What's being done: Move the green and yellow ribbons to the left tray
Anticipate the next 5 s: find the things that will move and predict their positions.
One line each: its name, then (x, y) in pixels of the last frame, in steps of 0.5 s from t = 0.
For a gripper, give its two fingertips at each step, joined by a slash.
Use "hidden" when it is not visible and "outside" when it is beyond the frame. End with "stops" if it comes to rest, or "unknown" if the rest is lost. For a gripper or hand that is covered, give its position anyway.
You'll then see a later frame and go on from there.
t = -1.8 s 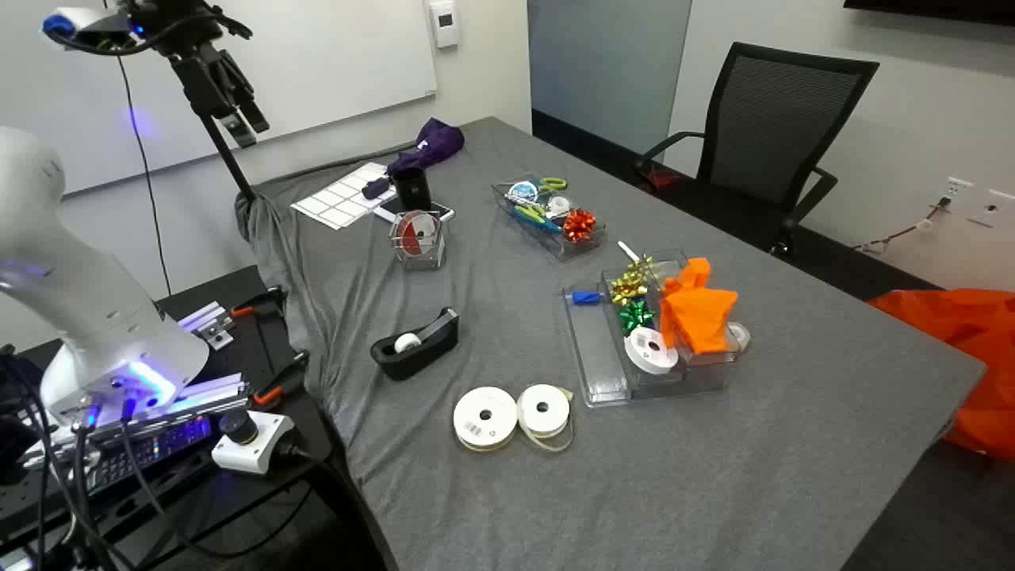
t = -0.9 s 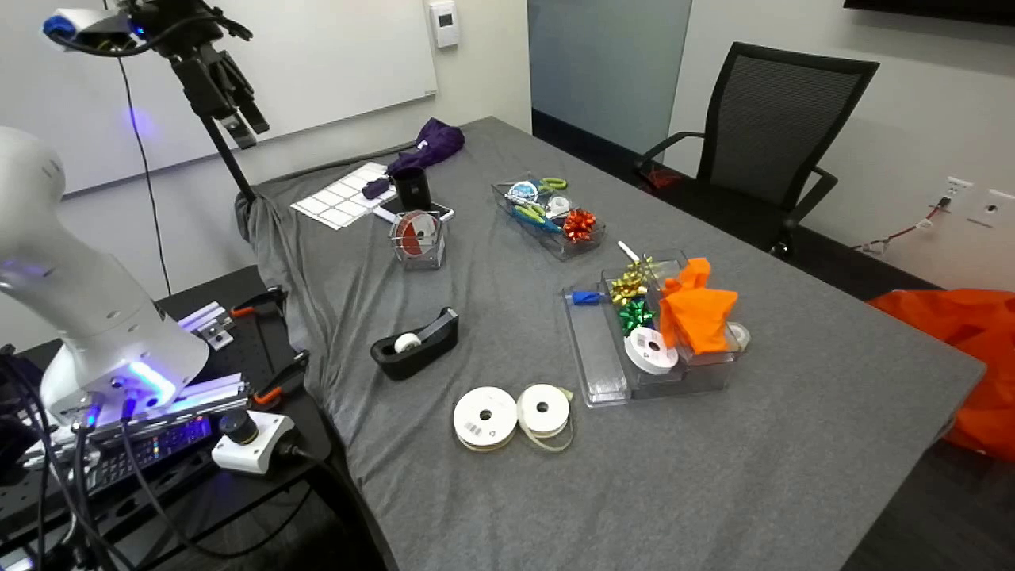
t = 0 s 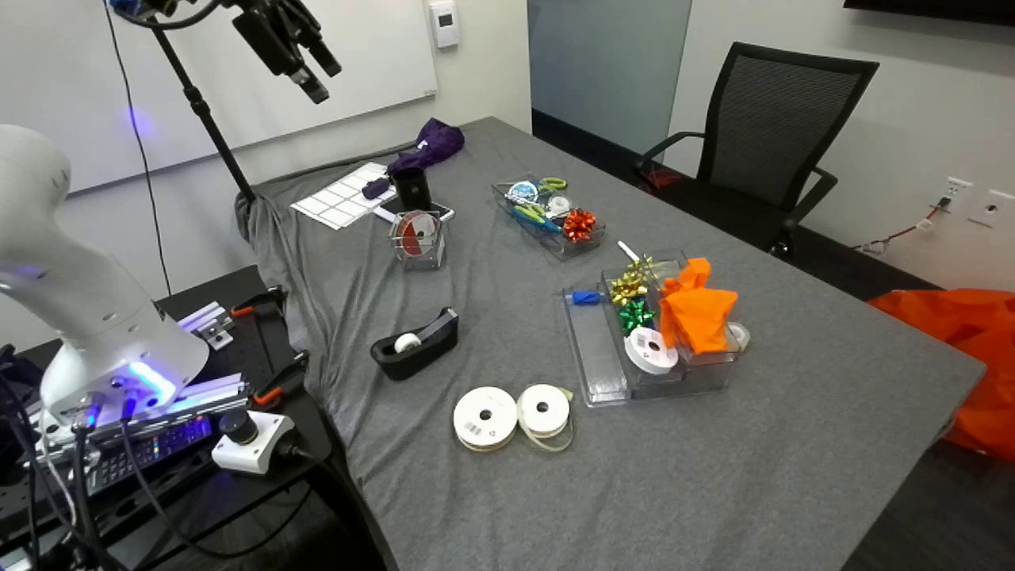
gripper: (323, 94)/(334, 71) (393, 64)/(399, 45) (439, 46)/(441, 32) (443, 48)/(445, 34) (508, 91)/(507, 72) (564, 176)/(560, 152) (615, 213)/(608, 190) (652, 223)/(639, 203) (657, 231)/(639, 211) (651, 281)/(629, 252) (653, 303)/(630, 271)

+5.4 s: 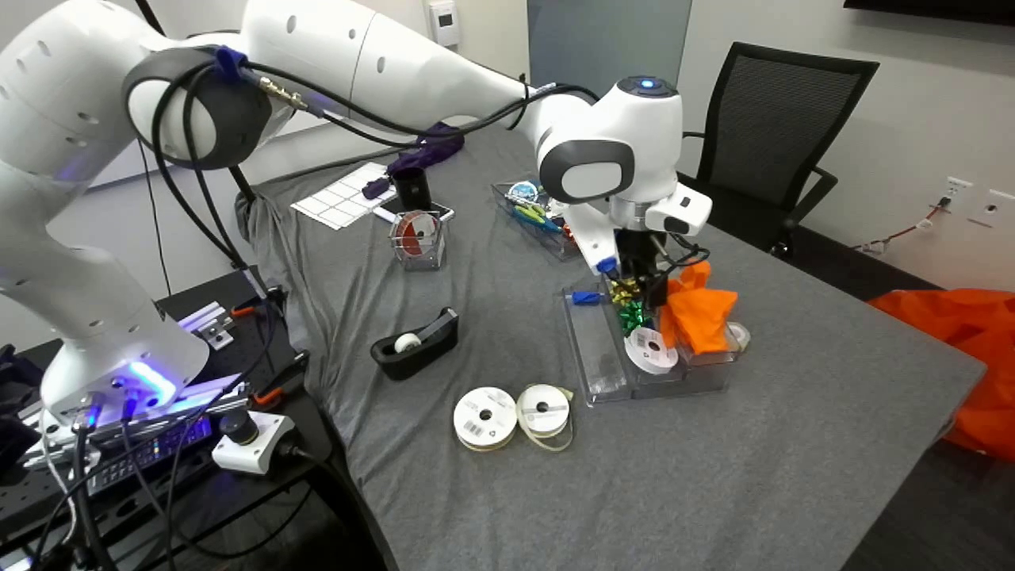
green ribbon bow: (636, 316) (636, 316) (635, 315) (635, 314) (621, 303) (605, 289) (592, 238) (575, 205) (566, 203) (563, 216) (563, 224)
gripper: (649, 314)/(628, 281) (650, 324)/(632, 295) (651, 333)/(637, 308) (650, 323)/(646, 316) (659, 313)/(659, 312) (622, 308)/(622, 307) (609, 245)/(609, 244) (586, 206)/(585, 205) (581, 209)/(581, 208) (576, 221)/(576, 221) (580, 233)/(580, 233)

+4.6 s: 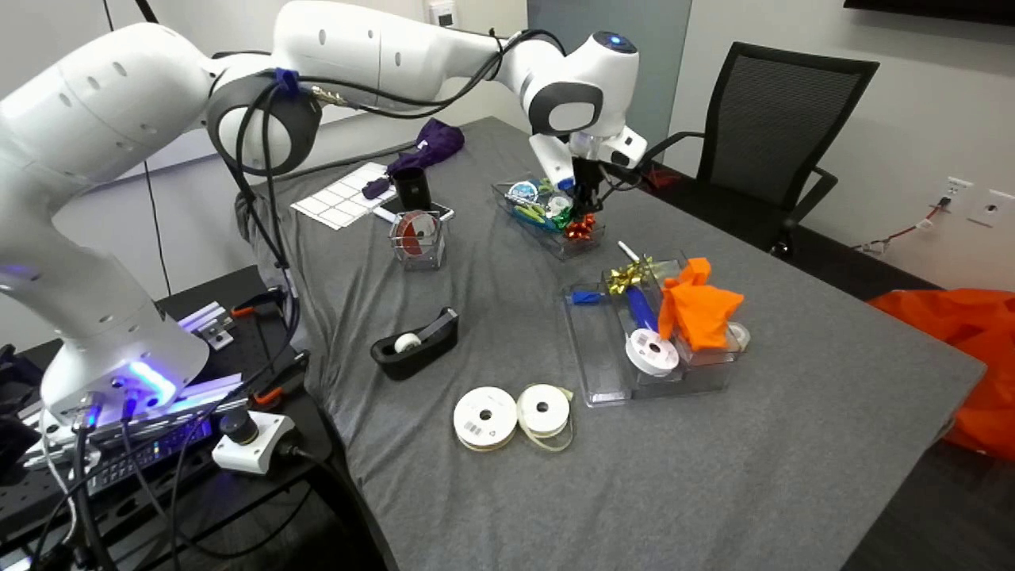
gripper: (579, 223)/(578, 222) (579, 236)/(578, 235) (578, 243)/(568, 227) (584, 246)/(566, 219) (585, 241)/(565, 215) (606, 228)/(582, 201) (620, 251)/(595, 223) (640, 267)/(614, 239) (638, 268)/(613, 239) (636, 281)/(612, 252) (639, 287)/(617, 258)

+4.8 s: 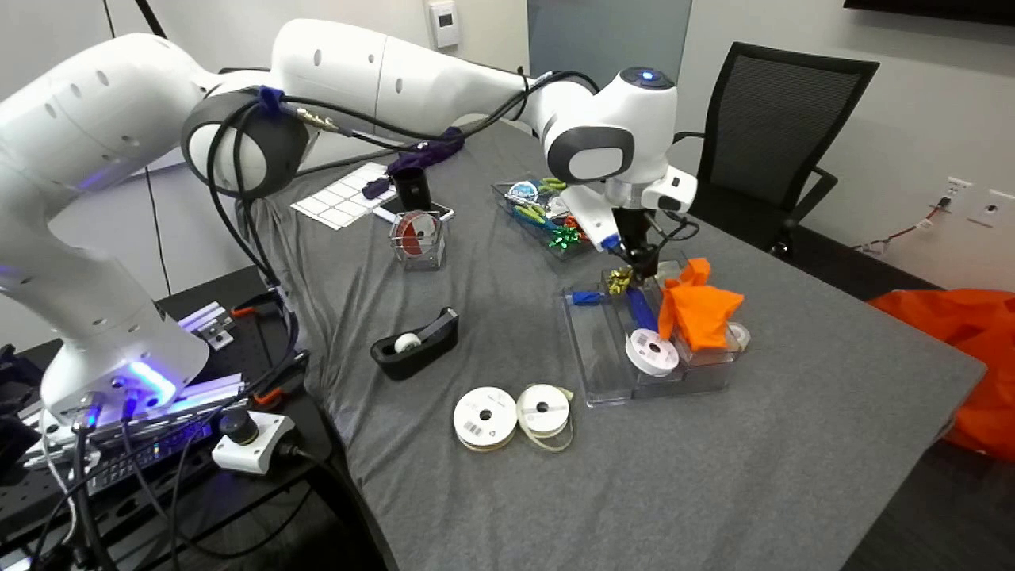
gold ribbon bow: (623, 279) (623, 278) (623, 277) (623, 275) (623, 265) (610, 234) (592, 228) (574, 225) (558, 222) stops
gripper: (638, 285)/(615, 255) (637, 289)/(619, 264) (635, 285)/(628, 276) (635, 278)/(635, 277) (636, 264)/(635, 264) (626, 237)/(626, 237) (597, 219)/(597, 219) (572, 224)/(572, 223) (553, 208)/(552, 207) (557, 208)/(556, 208) (564, 215)/(558, 205)

